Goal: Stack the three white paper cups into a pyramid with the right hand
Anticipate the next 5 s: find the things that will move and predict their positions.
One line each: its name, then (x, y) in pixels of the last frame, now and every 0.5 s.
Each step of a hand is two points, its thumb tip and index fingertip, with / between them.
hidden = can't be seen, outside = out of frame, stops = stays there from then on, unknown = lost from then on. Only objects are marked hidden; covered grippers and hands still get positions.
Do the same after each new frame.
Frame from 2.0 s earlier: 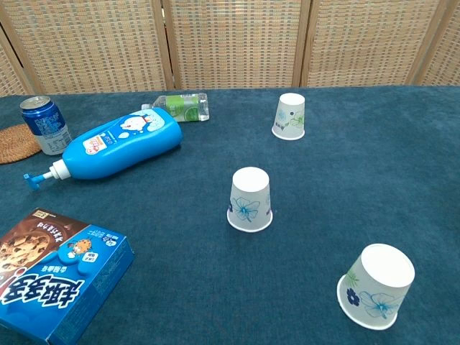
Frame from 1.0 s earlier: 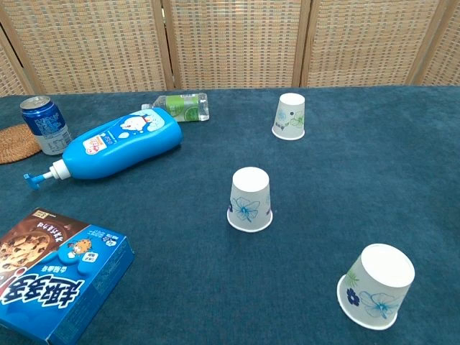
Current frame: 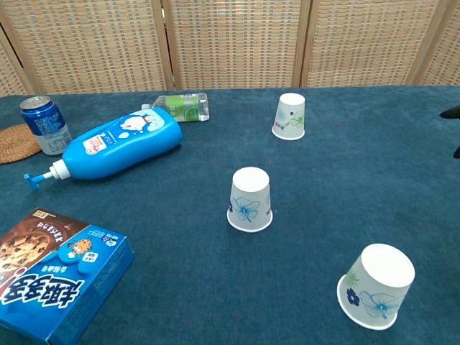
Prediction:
white paper cup with blue flower: (375, 287) (375, 287) (375, 287) (375, 287) (375, 287) (373, 282) (358, 236) (336, 193) (316, 188) (303, 189) (297, 190)
right robot hand: (459, 212)/(455, 156) (459, 260)/(425, 198) (436, 281)/(372, 217) (419, 289)/(350, 225) (406, 299)/(348, 244) (399, 294)/(358, 250) (379, 244)/(347, 207) (351, 198)/(326, 167) (328, 191)/(306, 163) (313, 193)/(293, 163) (306, 193)/(286, 164)

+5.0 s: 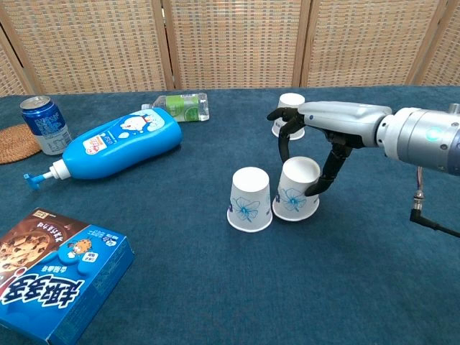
right robot hand: (306, 193)/(286, 164) (313, 195)/(281, 155) (331, 183)/(294, 136) (361, 147)/(327, 102) (358, 105)/(332, 63) (329, 100)/(306, 60) (310, 109)/(290, 70) (309, 119)/(290, 87) (305, 127)/(291, 98) (306, 125)/(295, 98) (299, 115)/(289, 87)

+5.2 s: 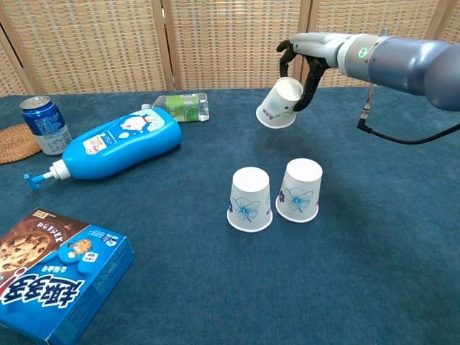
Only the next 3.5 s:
white paper cup with green flower: (279, 103) (299, 102) (314, 114) (296, 138) (280, 155) stops
right robot hand: (295, 109)/(285, 80) (319, 110)/(304, 74) (340, 122)/(316, 83) (322, 144)/(292, 107) (302, 158)/(274, 123) (303, 157)/(269, 118) (328, 142)/(280, 93) (419, 117)/(368, 45)

